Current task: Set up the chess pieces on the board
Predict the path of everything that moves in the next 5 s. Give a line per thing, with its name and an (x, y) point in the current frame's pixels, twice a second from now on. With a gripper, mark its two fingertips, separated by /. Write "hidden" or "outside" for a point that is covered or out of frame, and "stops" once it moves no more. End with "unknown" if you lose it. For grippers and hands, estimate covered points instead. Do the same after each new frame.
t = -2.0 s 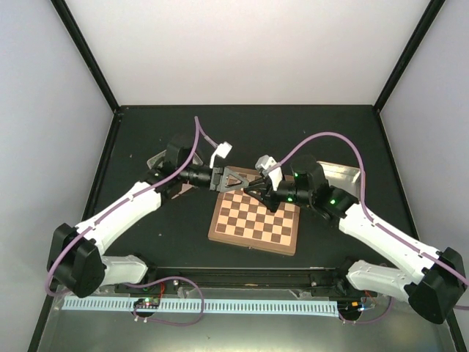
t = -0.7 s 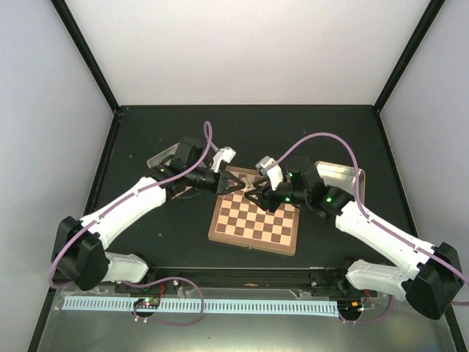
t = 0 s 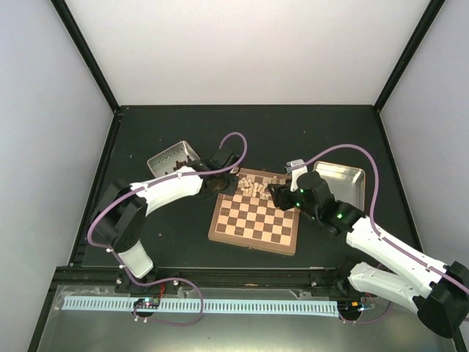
robot's left gripper: (228, 185)/(230, 185) (228, 186)/(230, 186) (229, 181)/(232, 182) (226, 180)/(233, 182) (215, 166)/(229, 168) (200, 161)/(215, 161) (197, 163)/(212, 163) (196, 163)/(211, 162) (197, 164)/(212, 163) (196, 168)/(211, 168) (189, 168)/(206, 168)
robot's right gripper: (268, 186)/(285, 181) (271, 185)/(289, 181) (271, 185)/(289, 181) (270, 186)/(288, 182) (263, 185)/(278, 183) (259, 192)/(269, 190) (252, 185)/(262, 182) (242, 172)/(255, 170) (242, 182)/(254, 179) (241, 175)/(253, 173) (242, 175)/(253, 173)

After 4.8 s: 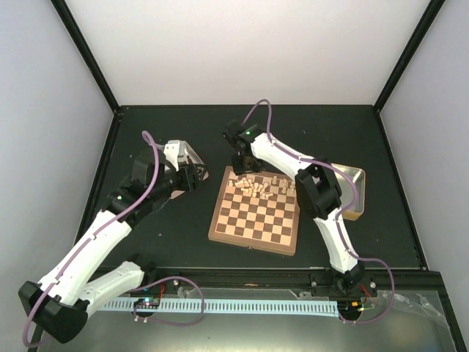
tall light wooden chess piece: (267, 195) (267, 195) (271, 200) (271, 201) (270, 201) (271, 204) (271, 210) (269, 207) (266, 203) (264, 200) (257, 196)
light wooden pawn: (260, 188) (260, 188) (256, 199) (255, 198) (255, 197) (256, 199) stops
small light wooden chess piece: hidden hidden hidden hidden (262, 193) (264, 198) (265, 203) (264, 200) (262, 197) (261, 195) (253, 190)
light wooden chess piece: (247, 190) (247, 190) (245, 202) stops
light wooden chess piece: (255, 191) (255, 191) (251, 202) (249, 204) stops
robot's left gripper: (189, 167)/(206, 167) (191, 170)/(208, 170) (194, 172)/(210, 172) (196, 174)/(212, 174) (200, 176)/(216, 176) (202, 178)/(218, 178) (204, 179)/(220, 179) (209, 178)/(223, 178) (212, 179)/(226, 180) (213, 180)/(227, 180) (218, 186)/(232, 185)
robot's right gripper: (241, 173)/(253, 171) (243, 177)/(253, 176) (246, 196)/(256, 194) (243, 182)/(253, 180) (252, 176)/(264, 176) (257, 193)/(268, 192) (257, 197)/(266, 196) (266, 198)/(276, 197) (268, 210)/(278, 208) (268, 211)/(271, 210) (260, 207)/(262, 205)

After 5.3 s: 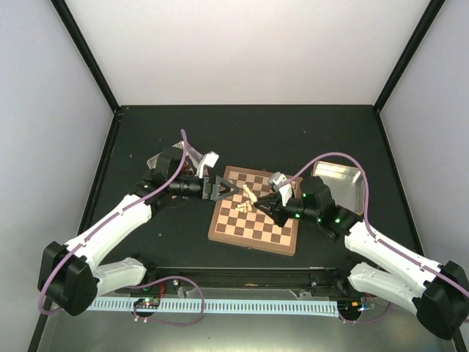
tall light wooden chess piece: (250, 194) (249, 199) (251, 202) (256, 205) (264, 215) (277, 238) (280, 236) (278, 238) (278, 238) (278, 238) hidden
small light wooden chess piece: (245, 188) (246, 196) (248, 198) (248, 195) (243, 196) (239, 196) stops
robot's left gripper: (230, 189)/(238, 190) (240, 192)/(244, 191) (245, 194)/(247, 194) (245, 192)/(247, 192) (238, 192)/(241, 192) (236, 191)/(239, 192) stops
robot's right gripper: (255, 204)/(257, 202) (253, 206)/(254, 204) (253, 207)/(255, 205) (257, 208)/(259, 206) (264, 217)/(267, 217) (274, 238)/(278, 239) (276, 233)/(282, 234) (274, 225)/(287, 227) (271, 223)/(289, 221) (271, 232)/(284, 229) (277, 236)/(280, 235)

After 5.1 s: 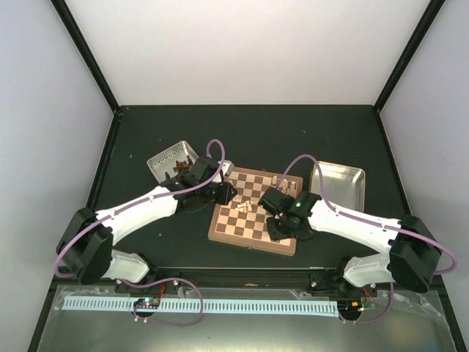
small light wooden chess piece: (237, 198) (234, 196) (231, 195) (231, 197) (232, 197) (238, 197) (249, 193) (259, 190) (258, 191) (259, 189) (261, 179)
robot's left gripper: (232, 192)/(236, 193) (229, 189)/(233, 190) (228, 189)/(231, 189) (227, 190)/(231, 191) (227, 191)/(231, 192) (231, 191)/(235, 192) (249, 193)/(251, 191) (254, 190)/(256, 186) (255, 189)/(256, 186) (255, 188)/(256, 185) (250, 184)/(252, 181)
robot's right gripper: (275, 233)/(279, 232) (263, 183)/(267, 183) (257, 176)/(261, 175) (258, 177)/(262, 176) (255, 176)/(264, 175) (255, 166)/(271, 165) (256, 203)/(266, 197) (250, 197)/(256, 190) (250, 197)/(256, 189) (252, 196)/(253, 194) (263, 201)/(264, 200)

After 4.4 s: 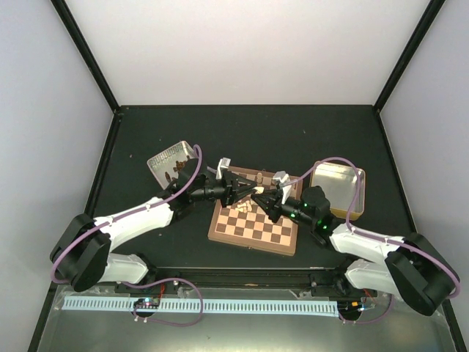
small light wooden chess piece: (259, 190) (261, 181) (263, 173) hidden hidden hidden hidden hidden hidden hidden hidden
robot's left gripper: (255, 188)/(256, 185) (252, 187)/(253, 184) (261, 171)/(265, 171) (262, 180)/(266, 182) (266, 180)/(270, 181) (266, 178)/(269, 179) (264, 177)/(270, 179) (266, 170)/(274, 172) (255, 167)/(271, 171) (254, 185)/(264, 187) (253, 182)/(260, 184)
robot's right gripper: (252, 196)/(253, 194) (260, 202)/(261, 200) (291, 190)/(293, 190) (312, 195)/(314, 196) (312, 196)/(315, 197) (312, 197)/(314, 197) (310, 197)/(312, 198) (308, 197)/(310, 197) (276, 192)/(278, 190) (255, 189)/(256, 187) (253, 194)/(254, 192)

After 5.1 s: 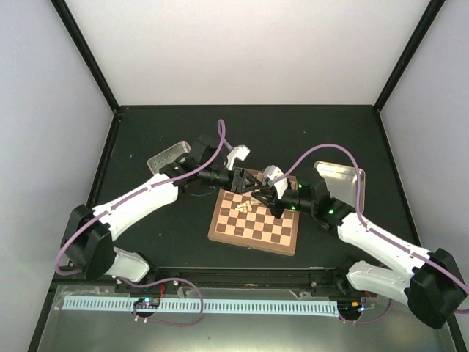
small light wooden chess piece: hidden hidden hidden hidden hidden hidden hidden (255, 167) (246, 151) (244, 148) (243, 148)
robot's left gripper: (254, 184)/(261, 185) (258, 189)/(261, 190) (257, 189)/(261, 190) (255, 196)/(259, 197) (255, 186)/(261, 188) (257, 192)/(263, 193) (260, 192)/(262, 192) (248, 161)/(250, 160) (244, 145)/(244, 143) stops
robot's right gripper: (253, 194)/(254, 192) (253, 196)/(254, 194) (253, 196)/(255, 194) (256, 196)/(257, 194) (254, 197)/(256, 195) (255, 199)/(256, 197) (253, 200)/(260, 192) (265, 182)/(274, 179) (265, 154)/(259, 158) (255, 151)/(250, 156) (247, 148)/(245, 149)

